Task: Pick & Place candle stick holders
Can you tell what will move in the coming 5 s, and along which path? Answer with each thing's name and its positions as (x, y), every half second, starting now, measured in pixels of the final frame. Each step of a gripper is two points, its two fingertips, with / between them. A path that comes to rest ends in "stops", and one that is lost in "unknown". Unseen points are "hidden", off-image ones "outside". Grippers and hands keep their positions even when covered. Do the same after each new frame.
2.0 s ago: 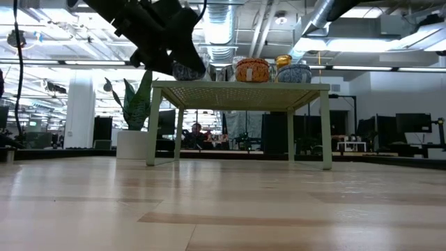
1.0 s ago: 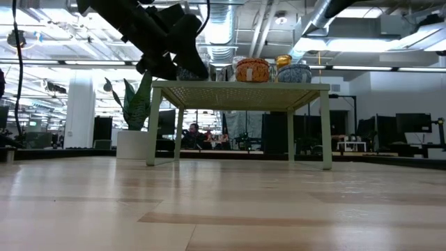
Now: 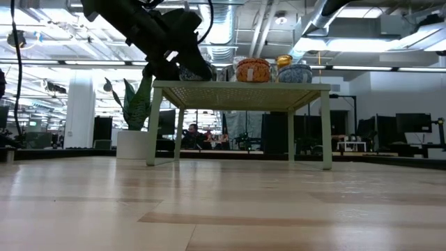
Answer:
left gripper: (210, 79)/(203, 77) (205, 70)/(198, 71) (203, 68)/(197, 70) (204, 65)/(197, 66) (204, 61)/(198, 60) (204, 56)/(198, 54) (179, 37)/(175, 35) (152, 17)/(150, 15) stops
right gripper: (322, 15)/(325, 16) (319, 14)/(323, 15) (312, 10)/(316, 11) (308, 8)/(312, 9) (306, 7)/(310, 8) (304, 6)/(307, 7) (287, 16)/(291, 18) (269, 28)/(273, 29) (260, 47)/(265, 49) (242, 54)/(247, 55) (249, 50)/(253, 51)

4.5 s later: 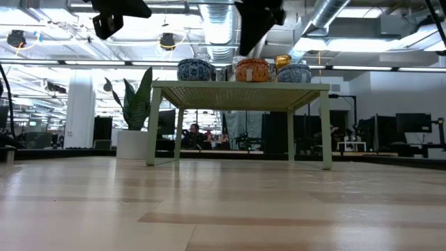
right gripper: (241, 54)/(245, 56) (250, 49)/(254, 51) (258, 44)/(262, 45) (259, 49)/(263, 50) (252, 48)/(255, 49) (259, 55)/(263, 56) (255, 62)/(258, 63) (249, 66)/(252, 67) outside outside (339, 22)/(341, 24)

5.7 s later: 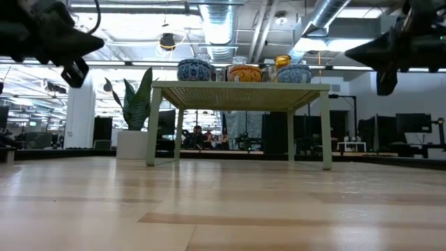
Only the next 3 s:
right gripper: (344, 52)/(346, 54) (344, 63)/(345, 65) stops

